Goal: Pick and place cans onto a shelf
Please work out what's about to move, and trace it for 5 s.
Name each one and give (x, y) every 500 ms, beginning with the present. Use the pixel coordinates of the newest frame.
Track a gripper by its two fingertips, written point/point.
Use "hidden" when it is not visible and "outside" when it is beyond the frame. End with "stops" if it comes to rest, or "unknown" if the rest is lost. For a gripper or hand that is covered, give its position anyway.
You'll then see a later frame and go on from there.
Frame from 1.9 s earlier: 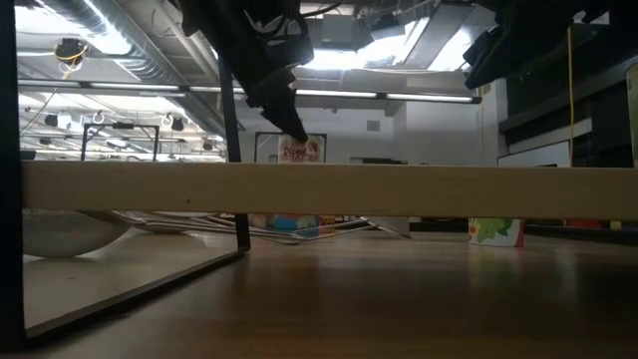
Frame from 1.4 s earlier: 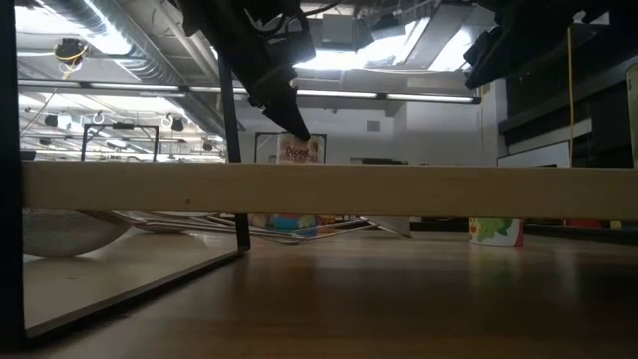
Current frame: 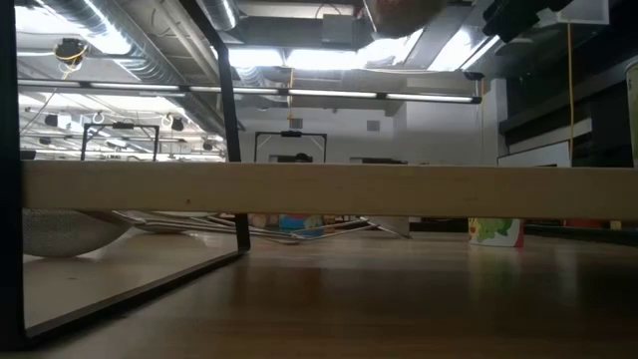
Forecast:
diced tomatoes can: (404, 2) (480, 60) (471, 93) (467, 104) (464, 116) (462, 126) stops
robot's left gripper: outside (469, 11)/(470, 11) (459, 52)/(459, 51) (443, 72)/(444, 67) (449, 66)/(452, 55) (445, 9)/outside outside outside stops
robot's right gripper: (491, 17)/(481, 27) (489, 18)/(480, 30) (489, 18)/(480, 30) (489, 18)/(480, 30) (489, 17)/(480, 30) (456, 8)/(447, 22) (421, 8)/(408, 27) (429, 80)/(415, 98) (410, 60)/(392, 78) (416, 64)/(397, 80) outside

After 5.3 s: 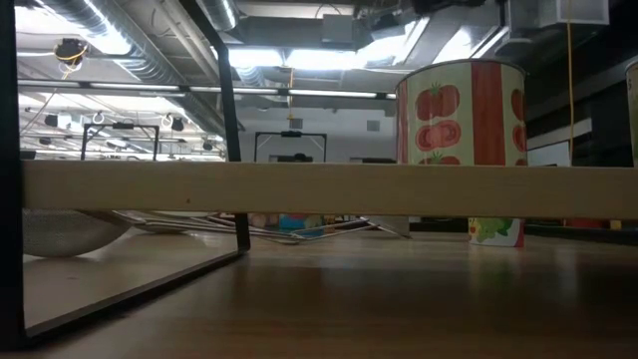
diced tomatoes can: (462, 126) (462, 126) (456, 131) (467, 135) (477, 138) (477, 138) (476, 138) (476, 138) (476, 138) (472, 138) (465, 139)
robot's right gripper: outside/(476, 11) (520, 96)/(471, 100) (488, 114)/(473, 115) (480, 113)/(476, 117) (479, 103)/(472, 115) (477, 103)/(470, 114) (478, 103)/(469, 115) (476, 105)/(467, 116) (471, 103)/(463, 114) (468, 99)/(458, 112) (475, 84)/(443, 119)

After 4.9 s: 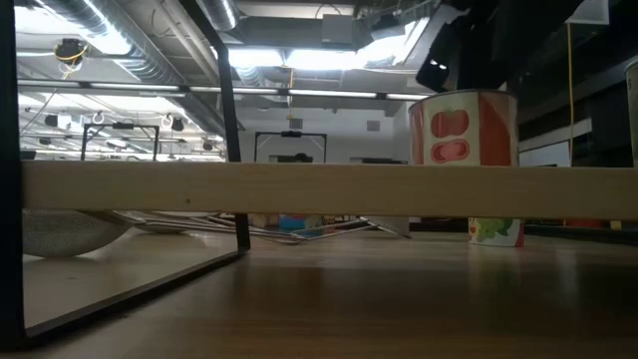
diced tomatoes can: (464, 140) (472, 135) (477, 131) (477, 132) (475, 134) (473, 136) (478, 140) (490, 143) stops
robot's right gripper: (474, 84)/(443, 119) (513, 11)/(464, 68) (570, 39)/(497, 68) (535, 79)/(473, 93) (528, 107)/(463, 112) (511, 122)/(478, 124) (499, 120)/(493, 122) (472, 120)/(472, 124) (471, 111)/(469, 127) (467, 77)/(463, 97) (440, 97)/(433, 107)

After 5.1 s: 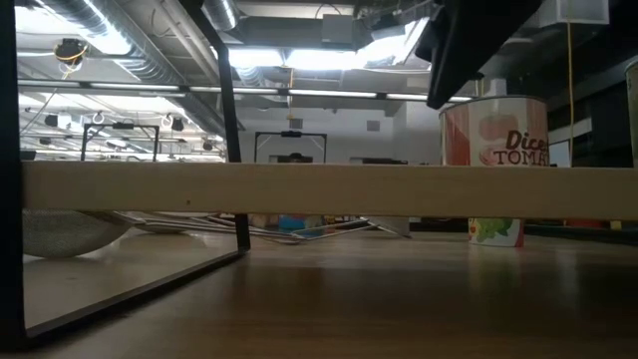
diced tomatoes can: (494, 143) (494, 143) (494, 143) (495, 143) (527, 135) (615, 121) hidden hidden hidden hidden hidden
robot's right gripper: (428, 101)/(422, 108) (442, 109)/(433, 115) (447, 111)/(437, 117) (455, 135)/(444, 139) (466, 134)/(464, 135) (595, 117)/(594, 117) outside outside outside/(602, 48) (362, 54)/(355, 53) (301, 101)/(300, 102)

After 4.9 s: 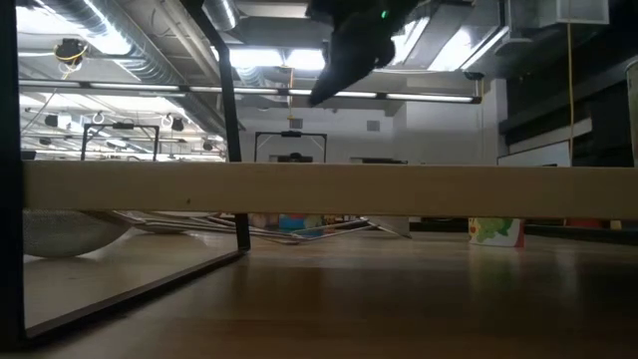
blue and green tomato can: (300, 210) (300, 210) (300, 210) (299, 210) (296, 210) (299, 198) (314, 142) (402, 82) (512, 64) (578, 89) (591, 101)
robot's left gripper: outside outside outside outside outside outside (161, 11)/(150, 4) (156, 28)/(145, 22) stops
robot's right gripper: (308, 98)/(307, 98) (302, 121)/(301, 121) (306, 147)/(306, 145) (299, 167)/(298, 165) (295, 170)/(295, 169) (295, 164)/(295, 164) (302, 102)/(302, 102) (354, 3)/(354, 4) outside (573, 29)/(572, 29) (600, 28)/(595, 30)

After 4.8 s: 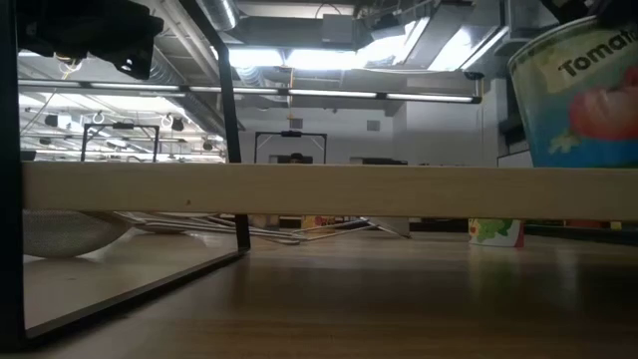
blue and green tomato can: (590, 100) (593, 104) (592, 105) (575, 107) (585, 106) (595, 105) stops
robot's right gripper: (583, 30)/(581, 31) (610, 34)/(595, 40) (608, 37)/(593, 42) (631, 28)/(576, 50) outside/(588, 39) outside outside (349, 28)/(348, 33) (306, 116)/(309, 118) (307, 180)/(310, 180) (312, 189)/(316, 189)

